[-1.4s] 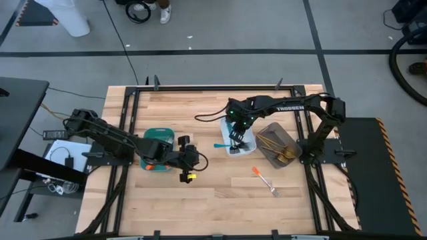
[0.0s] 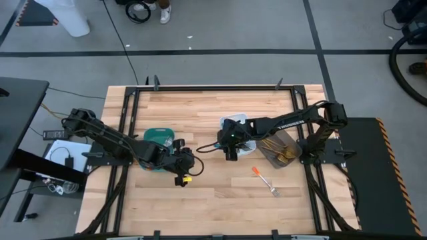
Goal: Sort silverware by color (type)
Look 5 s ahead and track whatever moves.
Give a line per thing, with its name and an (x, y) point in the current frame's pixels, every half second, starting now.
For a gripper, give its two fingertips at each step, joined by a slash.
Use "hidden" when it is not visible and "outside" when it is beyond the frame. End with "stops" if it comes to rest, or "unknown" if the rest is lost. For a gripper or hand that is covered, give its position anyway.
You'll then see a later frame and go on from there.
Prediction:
teal-handled fork: hidden hidden hidden (238, 138) (239, 137) (239, 137) (239, 137) (240, 137) (242, 138) (236, 139) (228, 143)
white plastic tray: (238, 135) (239, 135) (239, 134) (238, 133) (237, 133) (237, 133) (237, 133) (238, 133) (241, 135) (235, 136) (227, 139)
robot's left gripper: (193, 159)/(194, 166) (190, 161)/(190, 168) (190, 162)/(190, 169) (189, 163)/(189, 170) (189, 163)/(189, 170) (189, 163)/(189, 170) (190, 159)/(190, 166) (192, 167)/(191, 174) (188, 166)/(187, 173) (181, 165)/(180, 172) (176, 169)/(174, 176)
robot's right gripper: (218, 149)/(218, 139) (218, 150)/(218, 142) (219, 148)/(219, 145) (221, 140)/(221, 140) (224, 134)/(224, 134) (220, 127)/(220, 127) (222, 125)/(222, 125) (223, 127)/(223, 127) (223, 132)/(224, 132) (218, 130)/(219, 130) (214, 129)/(214, 129)

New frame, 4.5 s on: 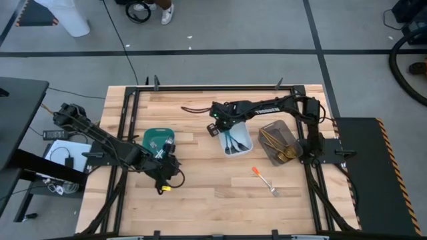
teal-handled fork: (236, 139) (228, 143) stops
white plastic tray: (235, 136) (227, 139) stops
robot's left gripper: (181, 165)/(180, 172) (176, 169)/(174, 176) (175, 178)/(171, 185) (180, 177)/(178, 184) (183, 170)/(182, 177) (186, 168)/(185, 175) (187, 163)/(187, 170) (188, 159)/(189, 166) (188, 157)/(189, 164) (189, 150)/(190, 157) (189, 150)/(190, 156)
robot's right gripper: (218, 130)/(219, 130) (214, 129)/(214, 129) (212, 132)/(214, 131) (214, 129)/(218, 127) (213, 148)/(215, 144) (218, 171)/(217, 165) (224, 181)/(224, 175) (238, 184)/(238, 178) (255, 187)/(256, 183) (261, 189)/(263, 185) (267, 188)/(270, 185)

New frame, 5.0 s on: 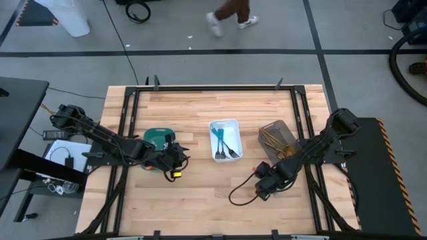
orange-handled fork: (266, 182) (266, 182) (266, 182) (258, 180) (241, 174) (220, 162) (212, 160) (210, 161) (209, 161) (207, 162) (195, 163)
robot's left gripper: (189, 150)/(190, 156) (189, 150)/(190, 156) (189, 150)/(189, 156) (192, 155)/(193, 162) (200, 162)/(199, 169) (203, 166)/(201, 175) (213, 169)/(210, 176) (217, 164)/(214, 170) (214, 167)/(213, 168) (213, 167)/(213, 167) (200, 166)/(200, 167)
robot's right gripper: (267, 188)/(270, 185) (268, 184)/(271, 181) (268, 183)/(269, 182) (263, 182)/(263, 182) (245, 183)/(245, 182) (228, 175)/(228, 174) (221, 173)/(221, 173) (220, 175)/(220, 175) (219, 174)/(219, 174) (218, 174)/(219, 172) (217, 161)/(218, 157)

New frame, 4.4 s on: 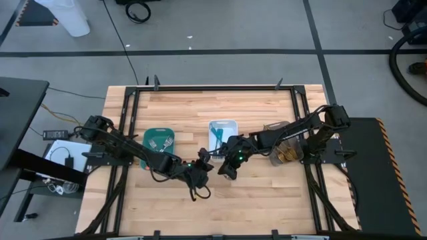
orange-handled fork: (209, 161) (198, 163) (175, 162) (164, 156) (156, 151) (154, 149) (155, 147) (157, 144) (159, 142) (158, 141) (156, 138)
robot's left gripper: (213, 167)/(213, 167) (203, 166)/(203, 167) (186, 161)/(186, 162) (170, 154)/(170, 155) (159, 150)/(159, 150) (156, 147)/(157, 148) (157, 147)/(157, 148) (157, 144)/(158, 145) (157, 144)/(157, 144) (155, 142)/(155, 143) (154, 141)/(155, 142)
robot's right gripper: (218, 174)/(219, 172) (217, 165)/(218, 161) (219, 151)/(220, 146) (218, 148)/(220, 143) (217, 137)/(219, 132) (214, 124)/(217, 119) (214, 121)/(217, 115) (209, 124)/(212, 119) (208, 130)/(211, 124) (209, 131)/(211, 126) (209, 134)/(212, 128)

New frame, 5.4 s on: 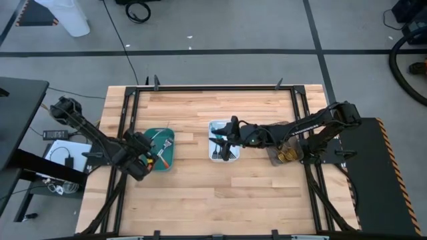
orange-handled fork: (155, 136) (153, 139) (153, 145) (152, 149) (152, 151) stops
robot's left gripper: (153, 139)/(154, 139) (152, 140)/(153, 141) (154, 147)/(155, 147) (153, 148)/(154, 149) (152, 148)/(156, 151) (159, 146)/(163, 152) (163, 137)/(164, 143) (161, 131)/(162, 134) (160, 133)/(160, 133) (157, 133)/(157, 133) (157, 139)/(157, 140)
robot's right gripper: (209, 138)/(212, 132) (210, 139)/(212, 133) (211, 139)/(213, 133) (211, 140)/(213, 133) (211, 141)/(213, 135) (211, 142)/(213, 135) (209, 142)/(210, 138) (216, 130)/(217, 127) (236, 122)/(236, 120) (251, 120)/(251, 118) (261, 119)/(261, 118)

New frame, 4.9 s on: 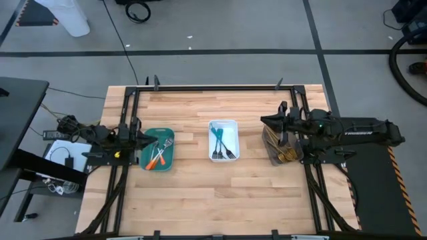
robot's left gripper: (157, 138)/(157, 138) (160, 144)/(160, 144) (162, 152)/(162, 152) stops
robot's right gripper: (260, 118)/(260, 117) (265, 122)/(265, 121) (266, 124)/(266, 123) (268, 115)/(268, 114) stops

